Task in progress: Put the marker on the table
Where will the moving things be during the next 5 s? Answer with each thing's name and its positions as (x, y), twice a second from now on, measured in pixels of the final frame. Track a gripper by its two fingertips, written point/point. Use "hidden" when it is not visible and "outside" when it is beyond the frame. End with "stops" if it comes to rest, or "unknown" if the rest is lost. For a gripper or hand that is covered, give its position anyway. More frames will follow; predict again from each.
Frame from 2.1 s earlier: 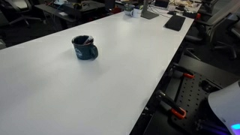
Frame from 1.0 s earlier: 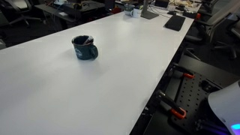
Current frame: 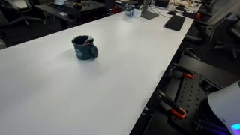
gripper: (107, 8)/(76, 2) outside outside outside (71, 1)/(53, 1) (79, 4)/(66, 5) (79, 7)/(67, 9) (73, 4)/(60, 6) (77, 6)/(64, 8) (87, 25)/(77, 29) (89, 36)/(83, 41)

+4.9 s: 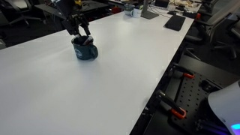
white marker with brown cap: (85, 46) (83, 47) (84, 47) (84, 47) (84, 47) (84, 47) (84, 47) (84, 47) (85, 47) (82, 32) (81, 30)
gripper: (89, 36)/(83, 41) (88, 38)/(86, 39) (84, 37)/(84, 38) (79, 34)/(76, 36) (82, 31)/(74, 37) (87, 36)/(80, 41) (89, 40)/(84, 44) (91, 42)/(88, 44) (92, 42)/(90, 43) (90, 27)/(87, 27) (72, 6)/(69, 5)

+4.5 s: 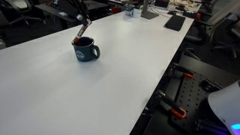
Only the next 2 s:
white marker with brown cap: (82, 31) (81, 30) (80, 28) (81, 31) (88, 42)
gripper: (89, 25)/(87, 25) (72, 6)/(68, 5) (69, 10)/(66, 10) (90, 37)/(88, 38) (97, 43)/(92, 44)

